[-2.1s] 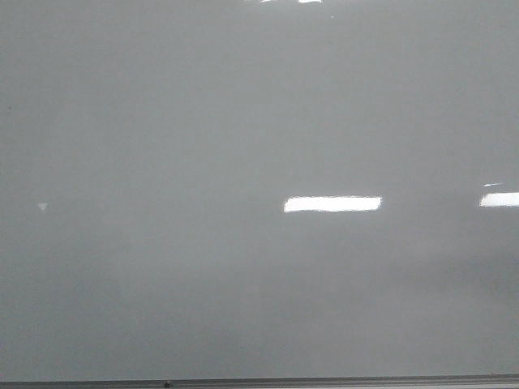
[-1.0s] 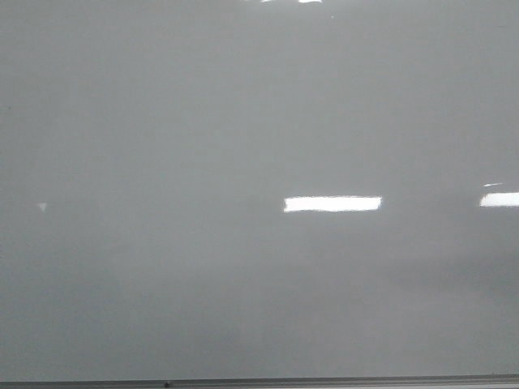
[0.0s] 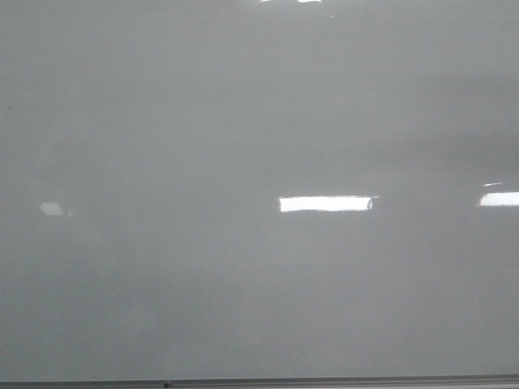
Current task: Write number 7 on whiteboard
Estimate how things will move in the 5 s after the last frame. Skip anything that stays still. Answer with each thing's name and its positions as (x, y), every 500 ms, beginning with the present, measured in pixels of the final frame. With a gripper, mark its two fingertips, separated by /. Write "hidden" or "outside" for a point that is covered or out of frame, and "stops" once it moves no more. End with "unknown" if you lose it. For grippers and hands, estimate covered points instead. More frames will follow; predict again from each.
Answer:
black marker with taped red piece: hidden hidden hidden hidden hidden hidden hidden (161, 94) (153, 102) (154, 102) (162, 96)
left gripper: outside outside outside outside outside outside outside (172, 156)/(164, 143) (164, 167)/(157, 153) (165, 169)/(158, 154) (174, 158)/(166, 144)
right gripper: outside outside outside outside outside outside outside (512, 6)/(517, 15) (325, 14)/(340, 24) (222, 30)/(239, 42) (188, 5)/(212, 11)

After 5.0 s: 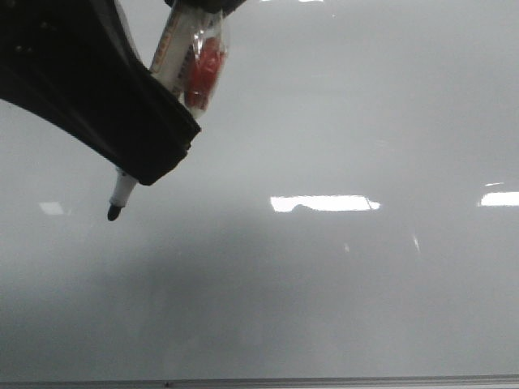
black marker with taped red piece: (162, 96) (230, 97) (225, 84) (219, 70) (255, 64) (287, 109) (240, 183) (140, 123) (20, 52) (5, 49) (2, 62)
left gripper: (174, 158)/(166, 144) (197, 124)/(181, 117) outside outside outside outside outside outside outside outside outside
right gripper: (188, 5)/(212, 11) (244, 19)/(266, 29) (236, 23)/(254, 33) (226, 27)/(240, 37) (261, 27)/(272, 36) (289, 68)/(301, 78) (237, 125)/(256, 138) (197, 68)/(229, 86) outside outside outside

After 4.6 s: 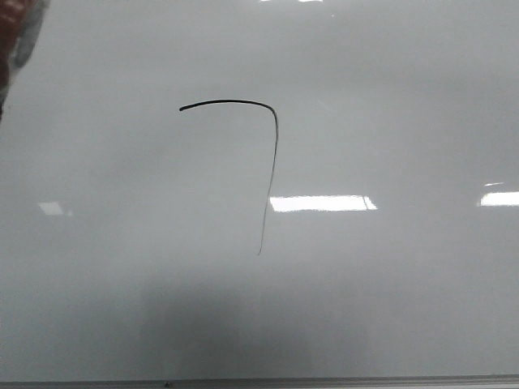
black marker with taped red piece: (2, 49) (2, 66) (2, 81) hidden hidden hidden hidden hidden hidden hidden hidden

